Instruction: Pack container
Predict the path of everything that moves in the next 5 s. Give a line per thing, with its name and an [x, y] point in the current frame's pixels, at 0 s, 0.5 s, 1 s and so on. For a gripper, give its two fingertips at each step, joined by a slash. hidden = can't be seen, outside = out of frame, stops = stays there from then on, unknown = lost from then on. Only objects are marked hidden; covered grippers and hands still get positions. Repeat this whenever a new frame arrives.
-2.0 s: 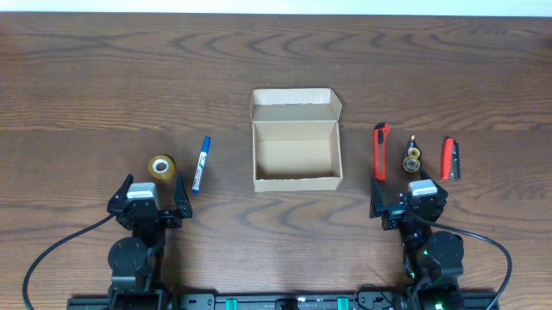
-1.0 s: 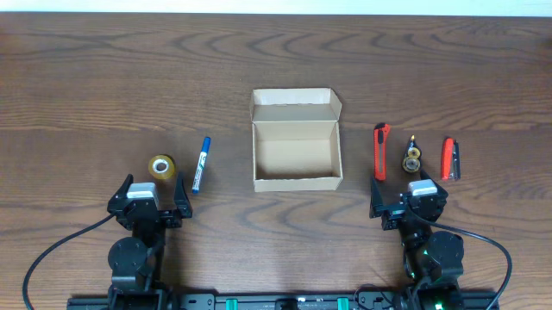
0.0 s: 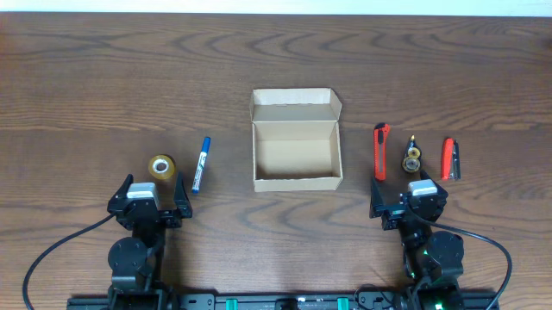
robot's right gripper: [374, 179]/[419, 171] [397, 164]/[445, 166] [409, 104]/[454, 107] [397, 116]/[439, 120] [386, 116]/[429, 115] [368, 120]/[405, 120] [357, 142]/[389, 141] [361, 150]/[393, 150] [360, 155]/[393, 156] [371, 150]/[404, 154] [369, 153]/[402, 156]

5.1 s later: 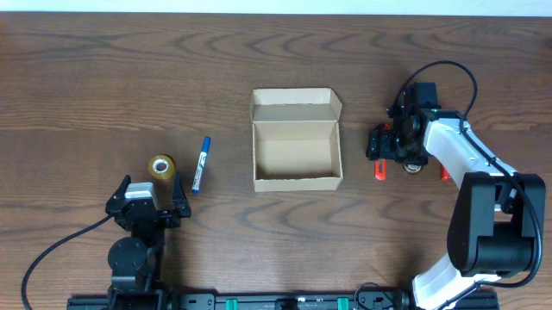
red utility knife: [380, 152] [380, 152] [380, 152] [384, 152] [384, 152] [386, 138] [342, 107] [302, 152] [298, 160] [298, 165] [298, 168]
robot's right gripper: [369, 153]/[402, 157] [369, 153]/[401, 156] [368, 156]/[399, 159] [383, 157]/[384, 157] [383, 157]/[383, 157] [385, 140]/[386, 140] [338, 123]/[338, 123] [312, 156]/[312, 156] [307, 162]/[307, 162] [306, 169]/[306, 167] [302, 158]/[304, 143]

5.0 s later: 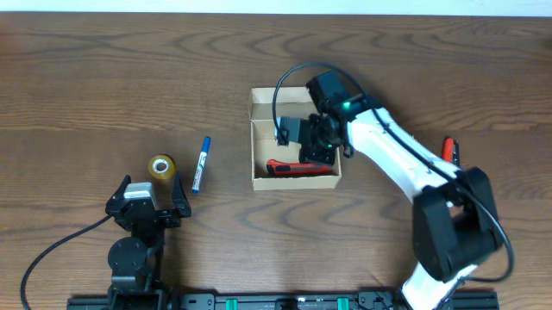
correction tape dispenser: hidden [413, 157] [413, 157] [413, 157] [413, 157] [413, 157] [413, 157] [412, 157] [411, 157] [411, 159] [423, 139]
robot's right gripper: [302, 158]/[304, 143] [365, 104]/[405, 88] [410, 129]/[456, 134] [393, 148]/[431, 153] [394, 158]/[430, 164] [393, 165]/[428, 170] [393, 158]/[428, 162] [403, 158]/[419, 160] [405, 158]/[417, 159] [406, 159]/[417, 161] [422, 137]/[432, 138]

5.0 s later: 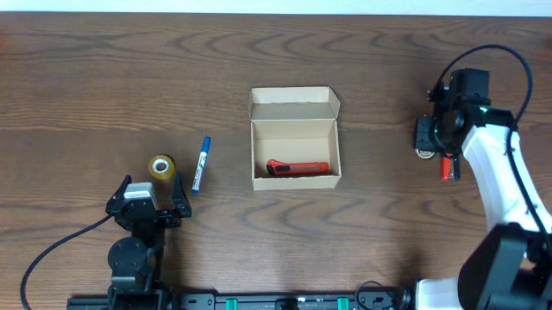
correction tape dispenser: [424, 139] [401, 128] hidden hidden [303, 161] [300, 164] [298, 155] stops
robot's right gripper: [421, 138]/[431, 139] [393, 130]/[402, 128] [337, 122]/[343, 117] [303, 144]/[305, 135] [302, 162]/[302, 155] [298, 168]/[300, 159] [295, 158]/[304, 133] [410, 106]/[451, 103] [463, 132]/[512, 143] [442, 144]/[482, 152] [427, 162]/[462, 169]

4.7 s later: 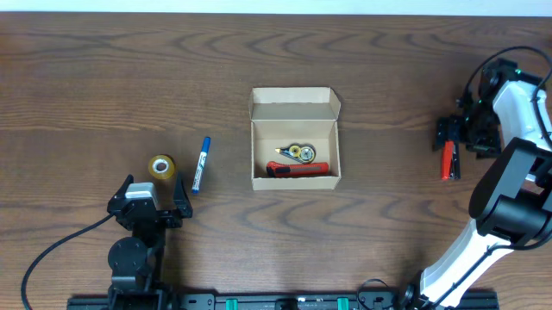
red and black stapler: [450, 159] [450, 159] [442, 158] [437, 150] [398, 95] [336, 124] [306, 136] [298, 149] [296, 154] stops
robot's right gripper: [436, 150]/[473, 157] [425, 163]/[458, 169] [433, 163]/[449, 166] [438, 161]/[439, 161] [395, 102]/[396, 101] [322, 141]/[322, 140] [312, 134]/[312, 132] [303, 150]/[303, 149] [301, 159]/[301, 156] [299, 158]/[299, 145] [327, 119]/[348, 85]

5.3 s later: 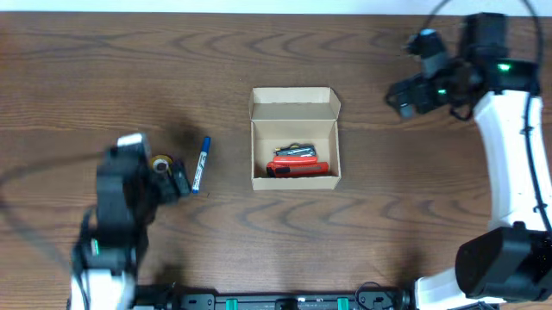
blue and white marker: [201, 164] [201, 164] [201, 164] [201, 164] [201, 164] [201, 164] [201, 164] [206, 164] [236, 102] [298, 145] [298, 150]
robot's left gripper: [138, 165]/[181, 159] [152, 142]/[195, 140] [175, 141]/[216, 147] [178, 153]/[217, 161] [183, 163]/[219, 170] [191, 165]/[227, 172] [196, 172]/[221, 176] [209, 173]/[211, 173] [242, 109]/[243, 110] [292, 149]/[293, 151] [293, 151]/[293, 152]
robot's right gripper: [387, 97]/[426, 81] [430, 96]/[472, 95] [421, 124]/[462, 127] [422, 126]/[463, 129] stops

